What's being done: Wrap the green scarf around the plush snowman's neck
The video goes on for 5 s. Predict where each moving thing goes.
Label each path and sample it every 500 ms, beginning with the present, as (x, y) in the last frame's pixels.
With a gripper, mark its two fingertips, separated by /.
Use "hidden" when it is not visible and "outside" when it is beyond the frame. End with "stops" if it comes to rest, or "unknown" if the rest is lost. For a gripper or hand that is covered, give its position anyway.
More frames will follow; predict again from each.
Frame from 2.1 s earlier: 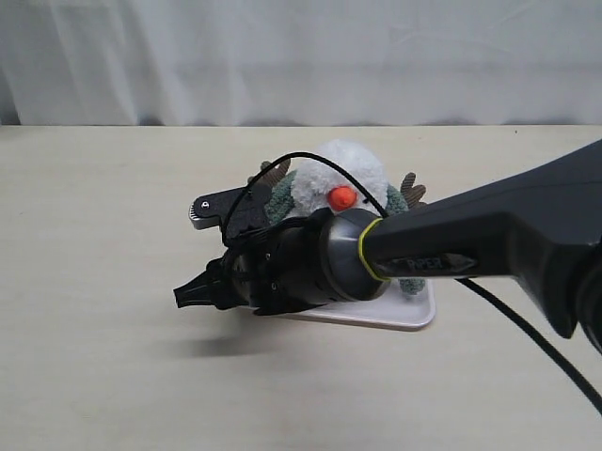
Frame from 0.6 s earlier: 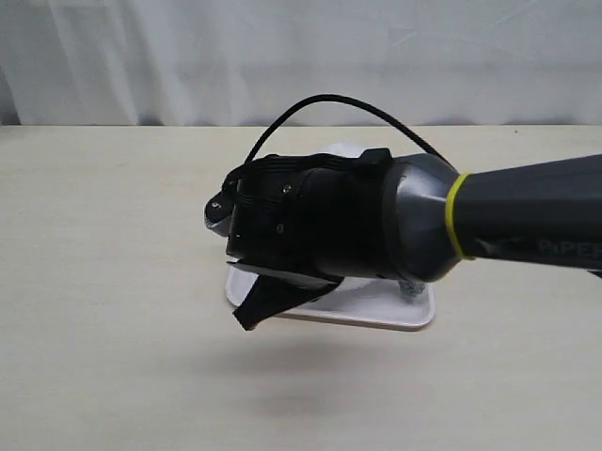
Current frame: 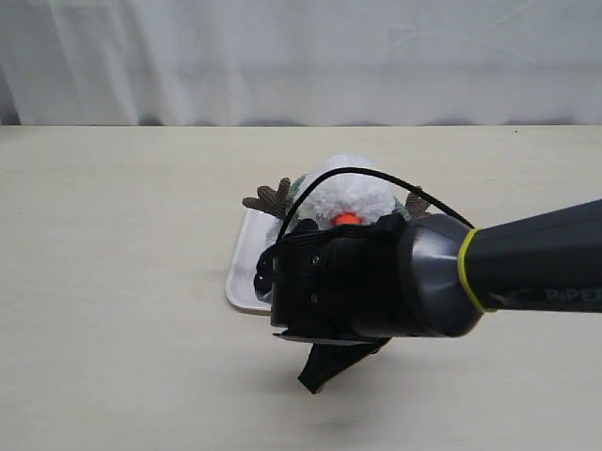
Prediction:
green scarf: (346, 252) (348, 255) (348, 256) (346, 256) (346, 256) (346, 256) (345, 256) (340, 260) (332, 269) (329, 270) (332, 261)
robot's right gripper: (395, 295)/(398, 291) (409, 296)/(412, 293) (422, 327)/(449, 287) (411, 268)/(461, 246) (424, 259)/(469, 246) (428, 260)/(462, 246) (424, 263)/(428, 262) (419, 275)/(423, 274) (379, 308)/(383, 307) (379, 312)/(382, 311) (367, 346)/(405, 330)

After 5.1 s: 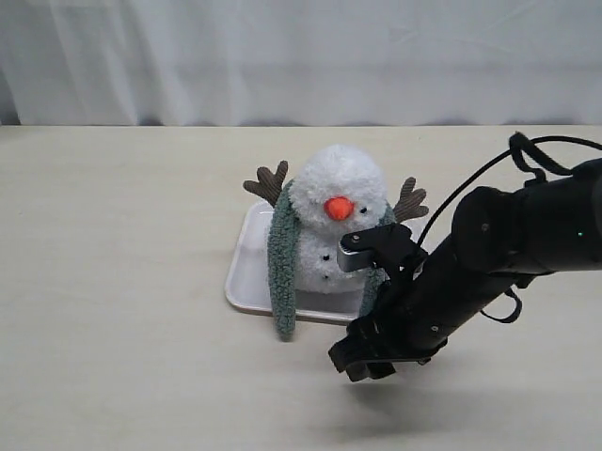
robot's right gripper: (368, 348)/(406, 332) (373, 306)/(416, 289) (428, 251)/(433, 248) (503, 239)/(508, 236) outside outside outside outside stops

